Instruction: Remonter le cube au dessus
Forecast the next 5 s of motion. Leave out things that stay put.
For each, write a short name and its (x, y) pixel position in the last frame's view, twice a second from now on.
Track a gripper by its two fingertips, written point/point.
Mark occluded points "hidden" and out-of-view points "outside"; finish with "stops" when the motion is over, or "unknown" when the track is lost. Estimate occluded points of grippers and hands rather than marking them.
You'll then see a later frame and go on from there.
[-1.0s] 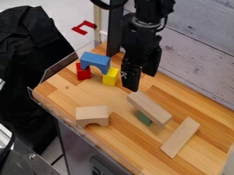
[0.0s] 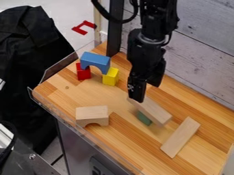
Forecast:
thick rectangular wooden block: (150, 108) (150, 108) (150, 108) (150, 108) (150, 109) (133, 76) (119, 60) (106, 48) (98, 46) (96, 52) (97, 56)
black robot gripper: (136, 100)/(154, 84) (141, 106)/(158, 91) (142, 110)/(156, 96) (142, 111)/(154, 100) (143, 113)/(154, 102) (127, 81)/(136, 70) (114, 65)/(121, 54) (101, 53)/(106, 42) (94, 51)/(98, 41) (92, 56)/(97, 46) (93, 60)/(98, 50)

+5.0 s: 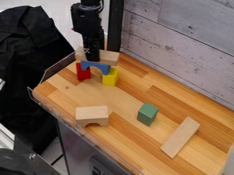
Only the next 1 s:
black robot gripper: (93, 60)/(98, 50) (93, 63)/(100, 49) (94, 44)/(101, 30)

